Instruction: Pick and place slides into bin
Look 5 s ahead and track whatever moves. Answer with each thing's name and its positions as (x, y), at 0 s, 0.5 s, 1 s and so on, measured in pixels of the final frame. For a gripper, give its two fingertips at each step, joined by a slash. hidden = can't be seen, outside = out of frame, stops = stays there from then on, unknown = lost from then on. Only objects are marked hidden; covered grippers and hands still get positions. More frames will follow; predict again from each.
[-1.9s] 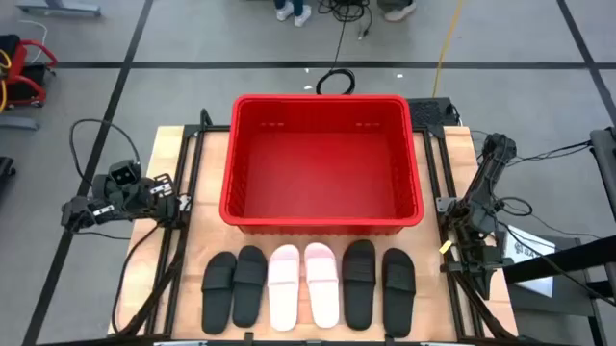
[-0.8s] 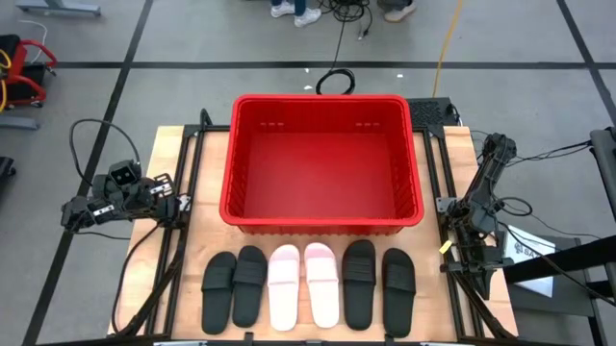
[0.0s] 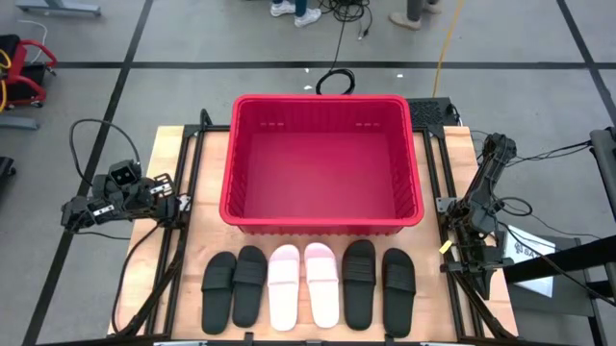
robot's right gripper: (488, 302)/(488, 302) (488, 302)/(488, 302) (488, 302)/(488, 302) (489, 302)/(489, 302) (494, 301)/(494, 301) (490, 302)/(490, 302) (450, 291)/(450, 290) (411, 252)/(411, 252) (418, 257)/(418, 256) stops

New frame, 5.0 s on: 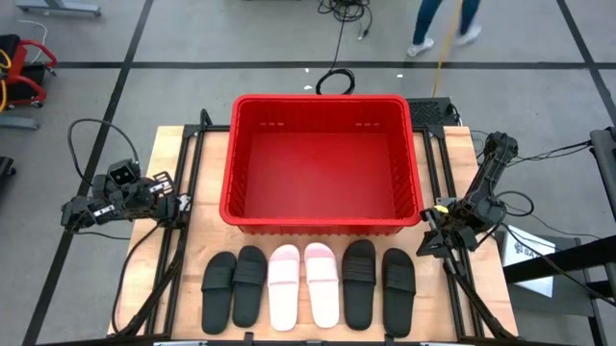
robot's left gripper: (127, 208)/(125, 209) (144, 211)/(142, 212) (196, 195)/(194, 197) (199, 188)/(198, 190) (216, 173)/(215, 174) (229, 141)/(229, 143) (228, 125)/(228, 127) (230, 129)/(230, 131) (238, 131)/(239, 132) (243, 129)/(243, 131) (253, 133)/(254, 134)
robot's right gripper: (417, 257)/(417, 257) (417, 257)/(417, 257) (417, 257)/(417, 257) (422, 252)/(422, 251) (422, 224)/(422, 224) (426, 192)/(426, 192) (430, 169)/(430, 169) (422, 186)/(422, 186) (419, 190)/(419, 190) stops

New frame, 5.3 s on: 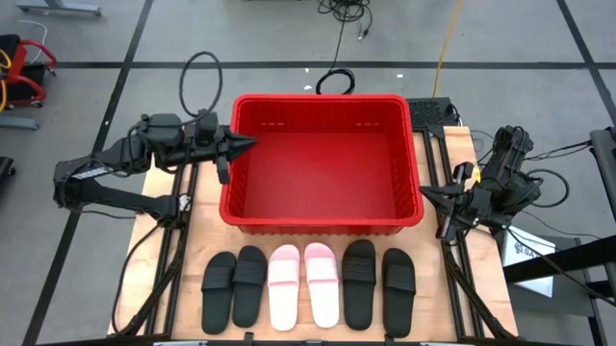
robot's right gripper: (419, 191)/(419, 190) (433, 187)/(433, 187) (457, 196)/(457, 196) (434, 219)/(434, 218) (424, 226)/(424, 226) (414, 246)/(415, 236) (415, 258)/(417, 241) (423, 259)/(428, 237) (412, 263)/(420, 240) (387, 276)/(397, 255) (420, 229)/(425, 211)

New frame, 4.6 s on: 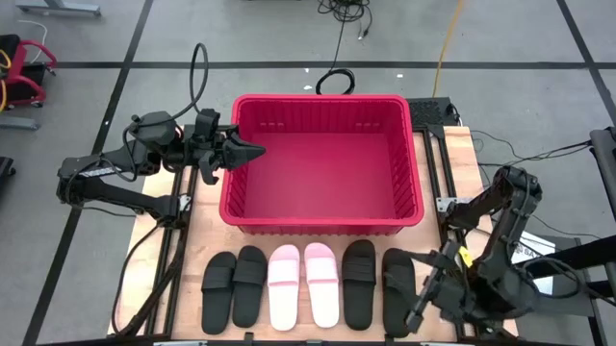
robot's right gripper: (383, 269)/(394, 248) (435, 217)/(440, 197) (487, 163)/(486, 138) (519, 178)/(506, 145) (433, 248)/(422, 223) (406, 300)/(403, 280) (400, 318)/(403, 301) (388, 340)/(392, 327) (373, 337)/(378, 326) (361, 344)/(362, 334) (373, 323)/(377, 309)

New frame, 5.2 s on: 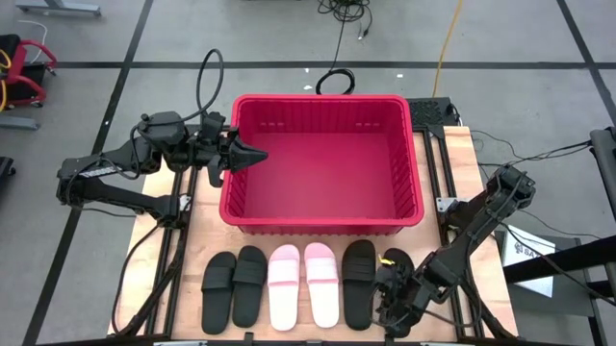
black slide sandal: (398, 292) (398, 292) (398, 292) (398, 292) (398, 292) (398, 292) (396, 289) (399, 292) (405, 298) (397, 290) (386, 270)
robot's right gripper: (377, 311)/(382, 297) (393, 290)/(398, 276) (395, 288)/(400, 274) (399, 287)/(404, 273) (399, 290)/(404, 275) (396, 284)/(402, 271) (396, 281)/(397, 281) (399, 278)/(399, 278) (410, 277)/(410, 277) (399, 268)/(399, 268) (382, 256)/(382, 255)

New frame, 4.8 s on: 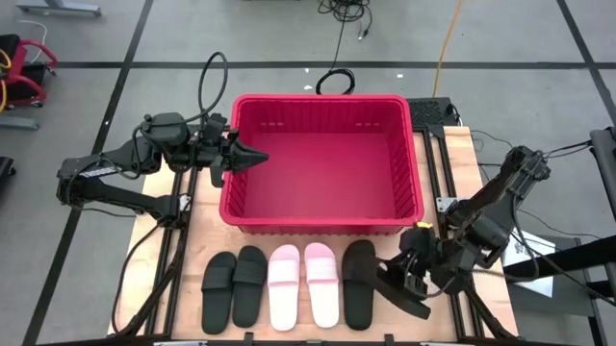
black slide sandal: (392, 285) (376, 247) (365, 198) (369, 170) (376, 158) (372, 155) (375, 155) (379, 155) (378, 157) (378, 159) (380, 162)
robot's right gripper: (388, 264)/(388, 264) (376, 226)/(376, 226) (369, 179)/(370, 179) (375, 154)/(375, 153) (380, 141)/(380, 140) (374, 136)/(374, 136) (377, 142)/(377, 141) (380, 142)/(380, 141) (379, 142)/(379, 141) (378, 147)/(379, 146) (378, 150)/(379, 148)

